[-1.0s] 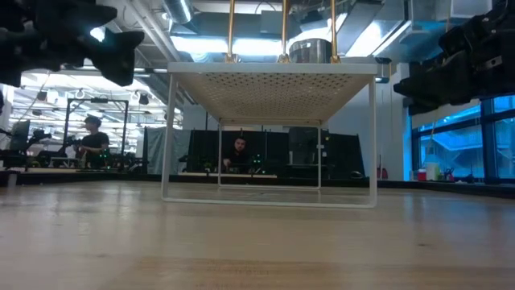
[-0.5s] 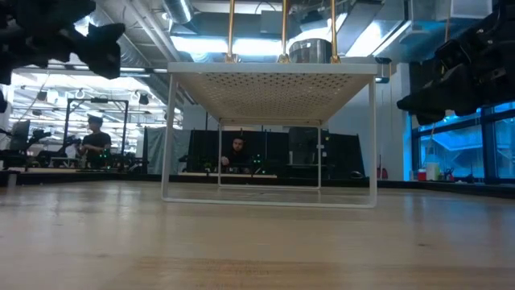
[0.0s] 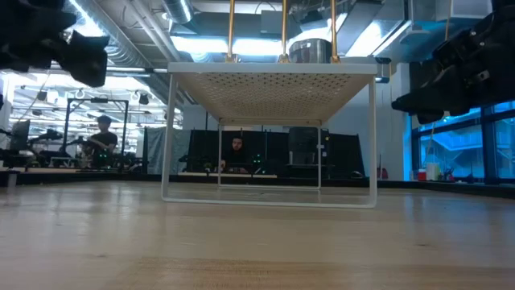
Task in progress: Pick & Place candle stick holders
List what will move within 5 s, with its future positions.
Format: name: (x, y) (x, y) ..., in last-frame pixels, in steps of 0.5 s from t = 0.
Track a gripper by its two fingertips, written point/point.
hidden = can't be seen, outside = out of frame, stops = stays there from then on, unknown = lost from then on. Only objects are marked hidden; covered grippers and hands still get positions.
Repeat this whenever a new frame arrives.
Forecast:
robot's left gripper: (106, 39)/(75, 19) (123, 60)/(103, 44) (125, 66)/(106, 50) stops
robot's right gripper: (396, 102)/(391, 106) (398, 98)/(393, 101) (406, 92)/(400, 97) stops

